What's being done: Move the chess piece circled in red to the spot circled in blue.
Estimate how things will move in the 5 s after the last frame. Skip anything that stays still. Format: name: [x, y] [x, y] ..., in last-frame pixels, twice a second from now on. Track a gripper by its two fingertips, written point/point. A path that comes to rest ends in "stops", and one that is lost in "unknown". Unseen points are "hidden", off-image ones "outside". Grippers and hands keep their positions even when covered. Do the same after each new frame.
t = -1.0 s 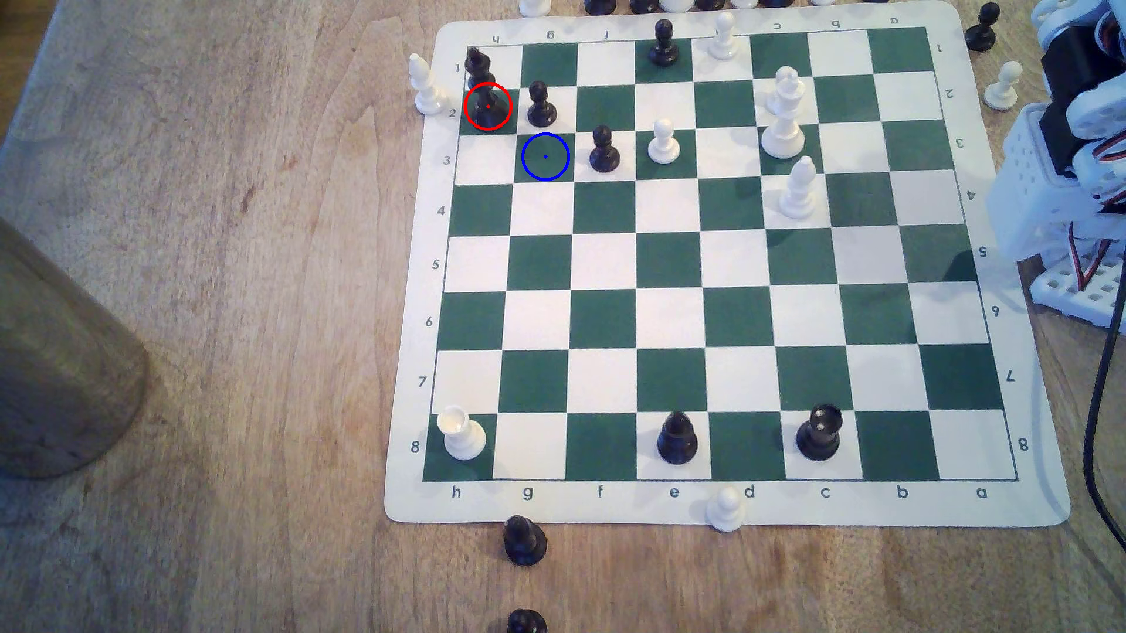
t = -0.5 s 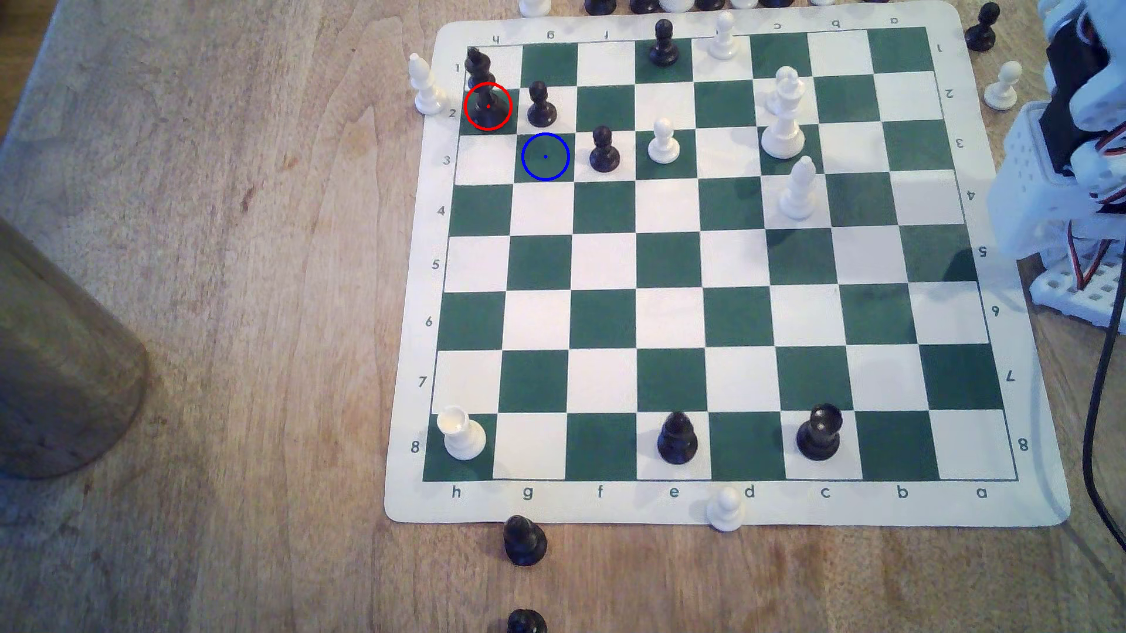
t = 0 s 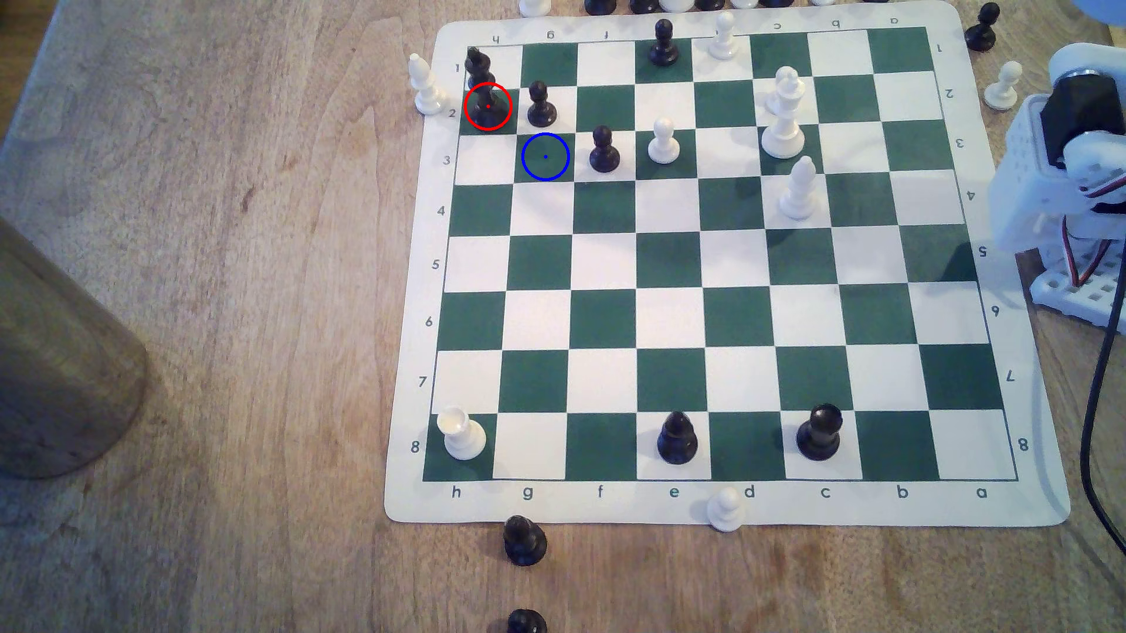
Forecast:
gripper: outside outside outside [538, 3]/[521, 31] [494, 17]/[478, 45] [494, 62]/[476, 90] [484, 73]/[468, 98] [478, 68]/[466, 85] [472, 70]/[464, 82] [470, 72]/[465, 81] [467, 35]/[461, 43]

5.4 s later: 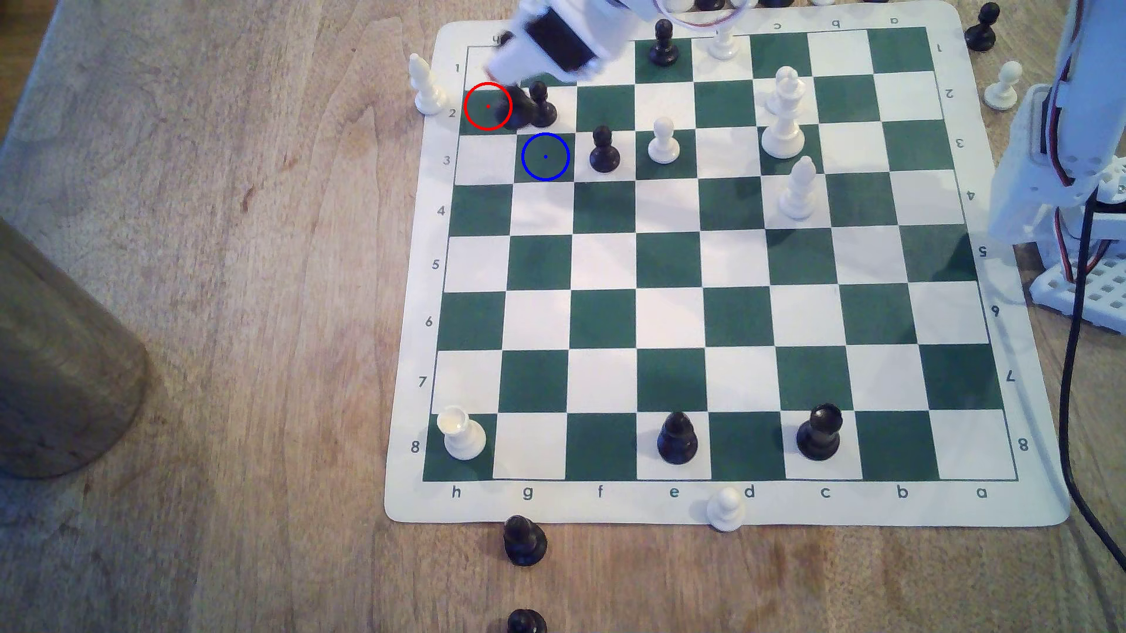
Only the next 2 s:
black chess king: [510, 84] [521, 104] [533, 123] [541, 131] [541, 136]
gripper: [493, 59]/[489, 68] [505, 76]/[500, 85] [516, 100]/[512, 109] [524, 104]/[519, 113] [521, 108]/[517, 117]

